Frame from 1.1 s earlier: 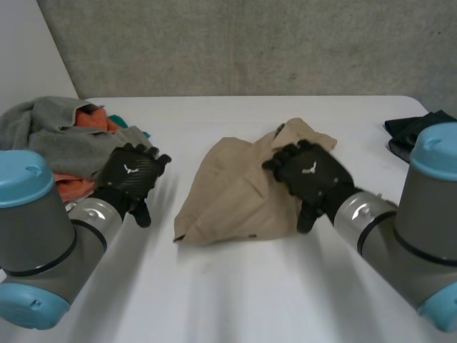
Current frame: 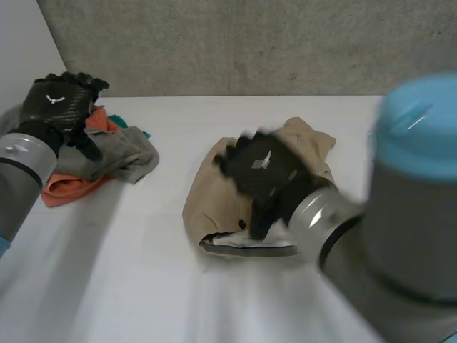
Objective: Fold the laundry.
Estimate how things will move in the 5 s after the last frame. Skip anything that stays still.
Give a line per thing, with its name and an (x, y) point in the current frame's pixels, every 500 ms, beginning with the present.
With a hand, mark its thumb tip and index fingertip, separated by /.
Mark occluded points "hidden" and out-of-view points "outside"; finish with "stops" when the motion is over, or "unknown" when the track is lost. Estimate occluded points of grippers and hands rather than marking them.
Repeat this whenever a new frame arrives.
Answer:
tan shorts: (258, 191) (259, 187) (273, 163) (277, 170) (237, 116) (221, 68) (228, 143) (231, 153) (235, 164) (224, 150) (214, 93)
left robot hand: (99, 158)/(107, 86) (103, 168)/(111, 98) (149, 195)/(158, 139) (216, 199)/(223, 153) (143, 99)/(142, 76) outside (153, 143)/(156, 125) (152, 169)/(157, 150) (151, 196)/(159, 175) (129, 133)/(136, 113) (121, 98)/(130, 79)
right robot hand: (257, 237)/(216, 160) (205, 256)/(193, 213) (253, 146)/(233, 104) (250, 121)/(240, 96) (345, 73)/(341, 46) (325, 41)/(322, 26) (318, 154)/(309, 134) (317, 182)/(307, 160) (316, 210)/(305, 186) (329, 139)/(316, 112) (328, 102)/(315, 77)

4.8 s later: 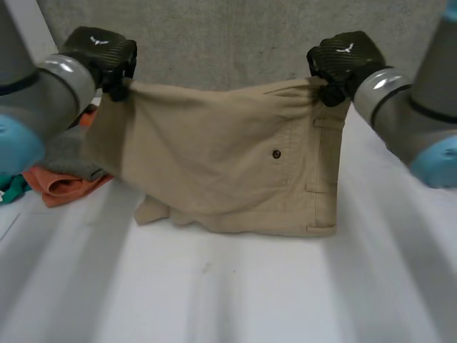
tan shorts: (225, 153) (196, 4) (222, 145) (236, 216) (238, 224) (239, 223) (237, 222) (236, 221) (235, 220) (234, 219) (229, 220)
left robot hand: (121, 98)/(130, 79) outside (133, 267)/(161, 238) (140, 235)/(178, 195) (152, 200)/(187, 166) (157, 189)/(181, 168) (150, 194)/(171, 173) (142, 199)/(161, 177) (141, 200)/(160, 178) (144, 199)/(164, 177) (146, 252)/(168, 221)
right robot hand: (328, 102)/(315, 77) outside (341, 231)/(313, 200) (351, 248)/(319, 219) (355, 258)/(323, 230) (353, 256)/(322, 228) (351, 254)/(321, 225) (350, 252)/(320, 222) (350, 249)/(321, 219) (352, 247)/(323, 217) (341, 235)/(313, 202)

